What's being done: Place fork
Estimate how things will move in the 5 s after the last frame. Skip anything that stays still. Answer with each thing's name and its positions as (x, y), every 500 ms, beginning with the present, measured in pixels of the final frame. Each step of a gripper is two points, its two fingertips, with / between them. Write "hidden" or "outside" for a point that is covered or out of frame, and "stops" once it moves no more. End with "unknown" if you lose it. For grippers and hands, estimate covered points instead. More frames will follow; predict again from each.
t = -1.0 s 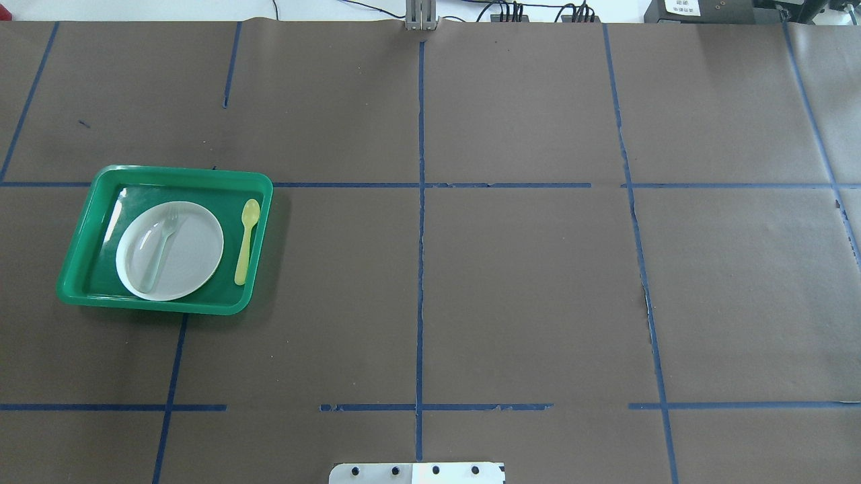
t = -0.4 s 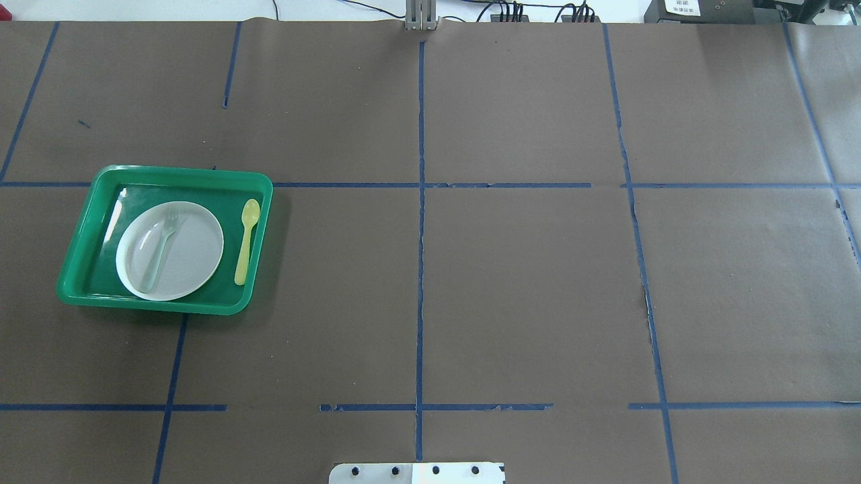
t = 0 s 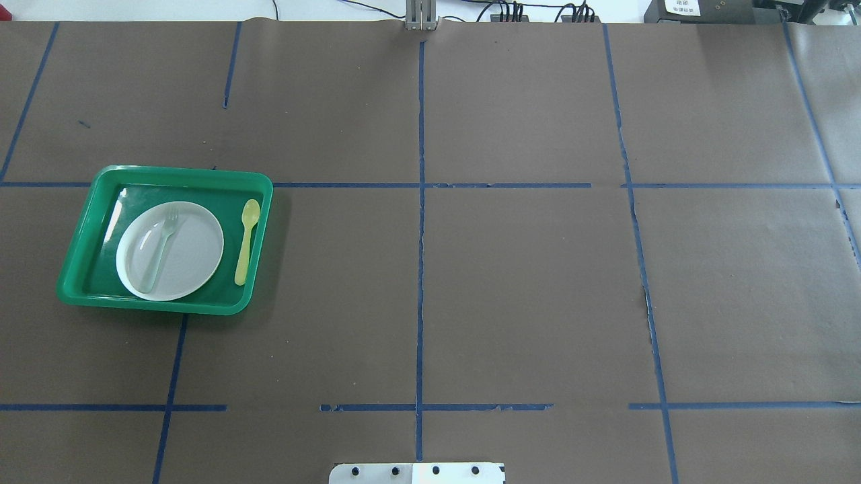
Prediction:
pale green plastic fork: (160, 251) (160, 251) (160, 251) (160, 251) (160, 251) (160, 251) (160, 251) (160, 247) (154, 241) (125, 239) (105, 238)
robot's left gripper: outside (6, 184)/(62, 190) (91, 221)/(143, 224) (126, 237)/(173, 240) (141, 237)/(177, 240) (141, 240)/(178, 242) (145, 241)/(176, 243) (159, 242)/(166, 242) (154, 235)/(162, 235) (124, 233)/(132, 233) (96, 229)/(104, 230)

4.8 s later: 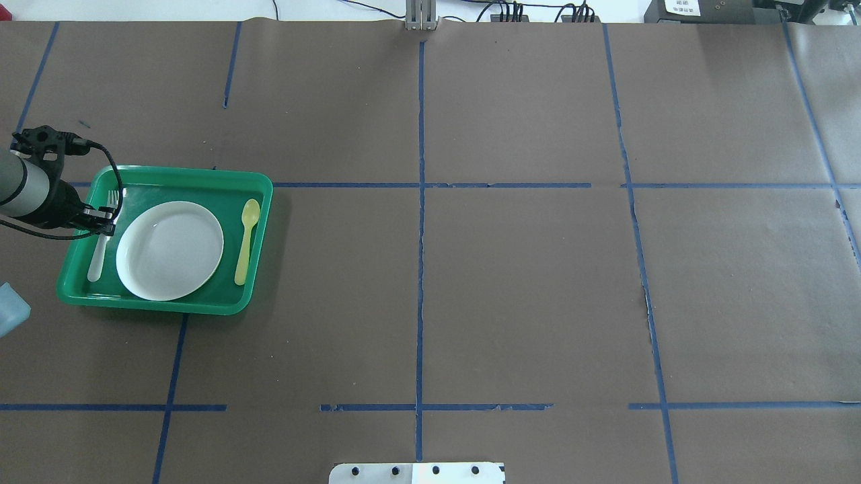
robot's left gripper: (103, 229)/(111, 230) (93, 230)/(102, 231) (71, 219)/(114, 223) (5, 162)/(59, 175) outside outside outside stops

